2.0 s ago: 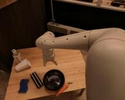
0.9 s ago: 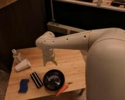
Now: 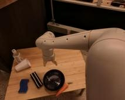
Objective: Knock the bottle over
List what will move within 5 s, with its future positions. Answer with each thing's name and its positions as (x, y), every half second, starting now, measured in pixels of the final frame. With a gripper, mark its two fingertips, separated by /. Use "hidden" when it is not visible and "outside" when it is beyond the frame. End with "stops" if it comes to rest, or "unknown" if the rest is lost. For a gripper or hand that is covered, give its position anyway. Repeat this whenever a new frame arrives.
robot's right gripper: (44, 66)/(56, 65) (42, 63)/(54, 62) (28, 56)/(41, 53) (12, 49)/(26, 45) (9, 47)/(23, 43) (6, 48)/(21, 44) outside/(14, 46) (3, 52)/(10, 49) (5, 52)/(6, 51) (3, 52)/(4, 52) (3, 52)/(4, 51)

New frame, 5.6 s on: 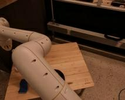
robot's right gripper: (6, 51)/(7, 50) (6, 51)/(7, 51) (7, 51)/(8, 51) (5, 50)/(6, 50) (3, 49)/(4, 49) (3, 49)/(4, 48) (6, 48)/(7, 48) (7, 49)/(7, 48) (8, 50)/(9, 49) (8, 50)/(8, 50) (6, 51)/(7, 50)

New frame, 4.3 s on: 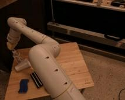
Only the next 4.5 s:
clear plastic bottle: (17, 57) (17, 57) (17, 57) (17, 57) (19, 57) (22, 56) (20, 56) (16, 55) hidden hidden
white paper cup: (23, 65) (23, 65) (23, 65) (23, 65) (23, 65) (23, 65) (23, 66) (24, 69) (24, 71) (24, 70)
robot's right gripper: (9, 50)/(9, 50) (6, 50)/(7, 50) (6, 51)/(7, 50) (9, 50)/(10, 49) (12, 51)/(12, 50) (18, 51)/(18, 50) (21, 51)/(23, 50) (18, 54)/(25, 47) (18, 54)/(26, 46) (18, 54)/(26, 46)

